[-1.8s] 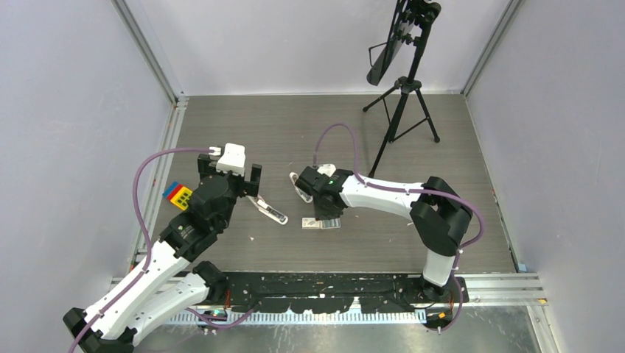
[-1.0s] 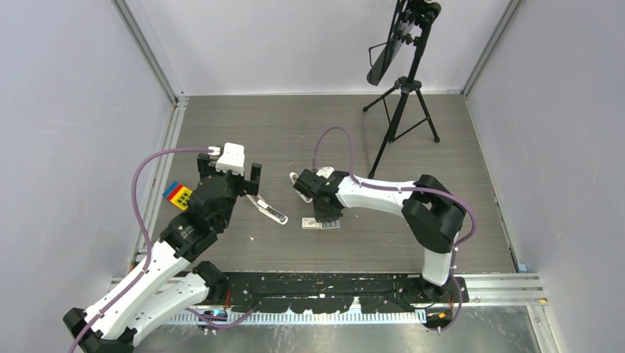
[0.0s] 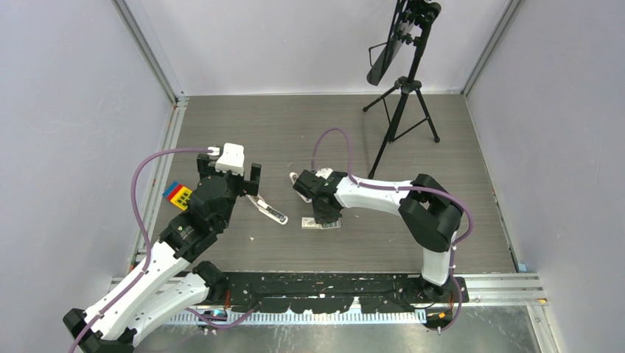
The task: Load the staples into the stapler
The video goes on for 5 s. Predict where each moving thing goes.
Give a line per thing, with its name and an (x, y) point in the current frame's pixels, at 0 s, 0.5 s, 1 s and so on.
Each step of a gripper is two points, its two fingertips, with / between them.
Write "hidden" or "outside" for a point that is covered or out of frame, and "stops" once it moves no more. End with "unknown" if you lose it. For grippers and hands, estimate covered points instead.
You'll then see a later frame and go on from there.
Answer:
robot's right gripper: (324, 222)/(328, 222) (326, 222)/(329, 221) (325, 213)/(328, 212) (310, 196)/(312, 195) (306, 192)/(308, 190) stops

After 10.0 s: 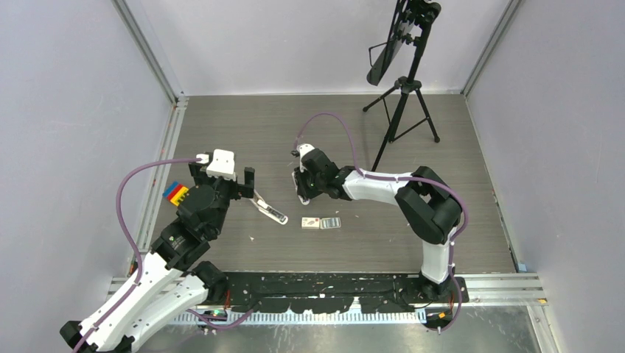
robot's left gripper: (217, 161)/(251, 167) (217, 161)/(251, 167) (217, 161)/(251, 167) (216, 161)/(251, 167) (217, 161)/(251, 167) (217, 161)/(251, 167) (217, 161)/(251, 167) (217, 161)/(251, 167) (217, 161)/(252, 167) (227, 162)/(260, 170) (234, 164)/(265, 174)
robot's right gripper: (300, 193)/(302, 191) (301, 191)/(304, 190) (301, 192)/(304, 191) (301, 194)/(304, 193) (300, 199)/(309, 193) (297, 185)/(307, 179) (298, 188)/(309, 182) (300, 191)/(310, 185) (304, 192)/(315, 187) (308, 206)/(319, 198) (304, 203)/(312, 195)

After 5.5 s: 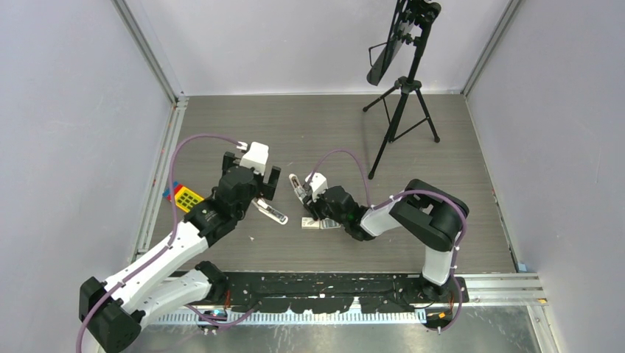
robot's left gripper: (240, 167)/(271, 176) (250, 166)/(279, 171) (264, 175)/(290, 175) (270, 178)/(295, 176) (275, 178)/(297, 176) (280, 182)/(297, 180) (296, 182)/(304, 181) (303, 189)/(310, 188) (308, 195)/(314, 193) (314, 194)/(317, 193) (295, 163)/(314, 161)

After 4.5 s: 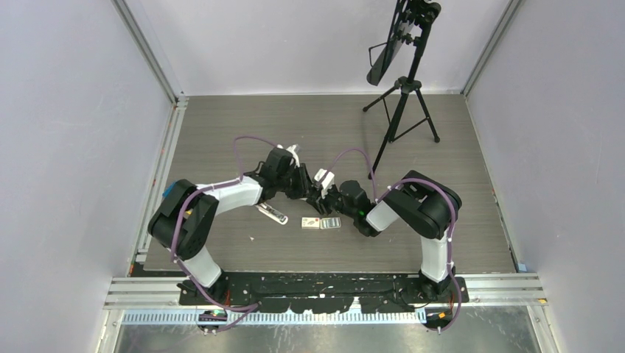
small white stapler: hidden hidden (298, 191) (298, 192) (298, 192) (298, 192) (298, 193) (298, 193) (302, 187) (325, 174) (353, 161)
robot's left gripper: (314, 194)/(317, 193) (298, 170)/(316, 168) (249, 149)/(277, 150) (206, 168)/(237, 168) (195, 165)/(228, 163) (199, 164)/(231, 164) (201, 164)/(233, 164) stops
robot's right gripper: (307, 200)/(311, 194) (310, 206)/(318, 194) (305, 186)/(312, 173) (295, 188)/(301, 175) (290, 191)/(294, 179) (298, 192)/(300, 187) (303, 196)/(305, 191) (302, 195)/(305, 190) (303, 190)/(305, 185) (326, 172)/(331, 168) (353, 161)/(358, 158)

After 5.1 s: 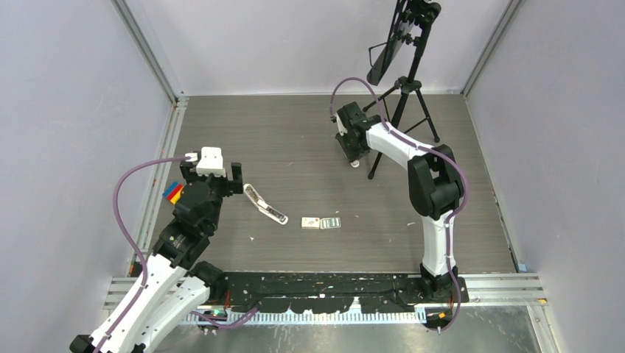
robot's right gripper: (352, 161)/(357, 158) (350, 161)/(357, 157) (347, 156)/(362, 152) (331, 193)/(348, 189) (326, 214)/(336, 213) (329, 217)/(336, 217) (332, 220)/(337, 220) (331, 221)/(335, 220) (328, 221)/(330, 220) stops

